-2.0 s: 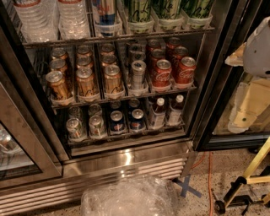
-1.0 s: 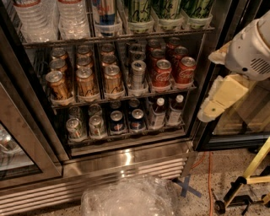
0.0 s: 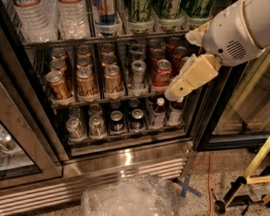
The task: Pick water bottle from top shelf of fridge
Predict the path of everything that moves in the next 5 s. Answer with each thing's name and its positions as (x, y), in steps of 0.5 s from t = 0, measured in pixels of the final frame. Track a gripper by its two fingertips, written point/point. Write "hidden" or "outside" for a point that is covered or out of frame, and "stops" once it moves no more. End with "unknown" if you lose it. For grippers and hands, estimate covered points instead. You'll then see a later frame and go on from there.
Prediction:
robot gripper with yellow fingers: (186, 36)/(167, 97) (166, 28)/(137, 92) (129, 16)/(92, 86) (101, 15)/(59, 93) (73, 15)/(27, 99) (42, 26)/(4, 115) (7, 58)/(0, 150) (2, 71)/(0, 166) (0, 70)/(0, 165) (0, 72)/(0, 156) (0, 66)/(0, 141)

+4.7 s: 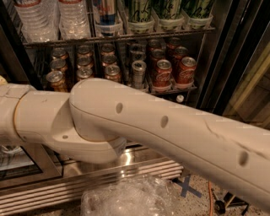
robot gripper with yellow fingers: (0, 71)/(0, 150) (0, 64)/(0, 137) (0, 65)/(0, 132) (6, 71)/(0, 135) (26, 78)/(0, 146) (0, 81)/(0, 157) (0, 84)/(0, 162) (0, 86)/(0, 165) outside outside outside

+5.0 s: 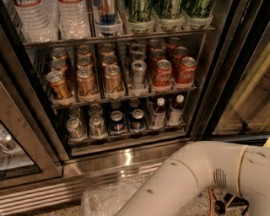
robot gripper with yellow fingers: outside outside outside (66, 84)/(0, 149) (72, 74)/(0, 138) (80, 52)/(0, 106) (89, 30)/(0, 75) (92, 14)/(0, 54) (91, 11)/(4, 54) (95, 8)/(10, 54) (100, 7)/(18, 51)

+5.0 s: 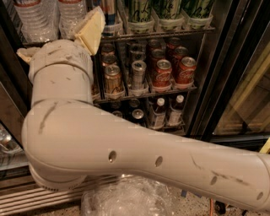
robot gripper with yellow fingers: (100, 7)/(18, 51) (101, 9)/(16, 40) (97, 11)/(15, 30) (90, 10)/(20, 22) (88, 10)/(38, 19) (88, 11)/(51, 18) (89, 10)/(52, 16) (88, 7)/(53, 13) (87, 0)/(51, 5) (86, 0)/(51, 1) (85, 0)/(50, 0)

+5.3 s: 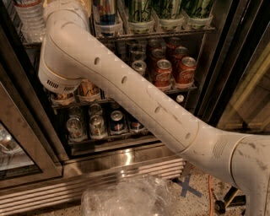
clear plastic water bottle: hidden hidden hidden (66, 7) (62, 5) (58, 2) hidden (35, 7) (35, 25) (38, 53) (39, 78)
robot gripper with yellow fingers: (85, 0)/(50, 0) (81, 0)/(53, 0) (78, 0)/(52, 0) (75, 0)/(48, 0) (70, 0)/(43, 0) (66, 0)/(38, 0) (59, 0)/(29, 0) (53, 6)/(21, 9) (53, 32)/(19, 37) (58, 61)/(20, 68) (61, 84)/(19, 92)

